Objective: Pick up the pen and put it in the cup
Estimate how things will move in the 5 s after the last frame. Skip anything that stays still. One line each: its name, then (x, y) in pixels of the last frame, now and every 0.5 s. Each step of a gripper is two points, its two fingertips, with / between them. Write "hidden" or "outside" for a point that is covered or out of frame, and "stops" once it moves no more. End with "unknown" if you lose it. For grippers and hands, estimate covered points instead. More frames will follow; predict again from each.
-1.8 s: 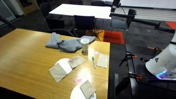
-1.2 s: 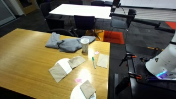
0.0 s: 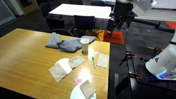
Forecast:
gripper: (118, 30)/(109, 35) (112, 38)/(103, 43) (110, 46)/(100, 49) (107, 51)/(99, 55) (104, 53)/(96, 57) (102, 56)/(94, 59) (101, 57)/(93, 60) (101, 58)/(93, 60) (100, 58)/(92, 60) (99, 59)/(91, 60) (97, 60)/(91, 60)

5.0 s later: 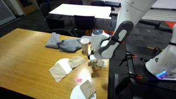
green-capped pen: (94, 62) (94, 62) (91, 60) (89, 57) (87, 48) (86, 39) (85, 38) (85, 38) (83, 36) (83, 33) (83, 32)
gripper: (97, 60)/(91, 60) (94, 60)/(93, 61) (92, 60)/(91, 61) (89, 56)/(88, 57) (87, 48)/(86, 49) (85, 38)/(84, 40) (84, 38)/(83, 39) (84, 38)/(83, 39) (82, 36)/(81, 37) (82, 32)/(80, 33) (82, 30)/(81, 31)

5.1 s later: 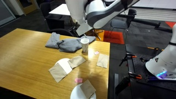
gripper: (82, 30)/(81, 31) (81, 29)/(80, 29) (84, 27)/(83, 27) (86, 28)/(85, 28) (87, 31)/(86, 31) (88, 32)/(87, 32) (87, 33)/(85, 33) (86, 35)/(84, 35) (86, 37)/(85, 37) (88, 38)/(83, 37) (88, 33)/(80, 31)

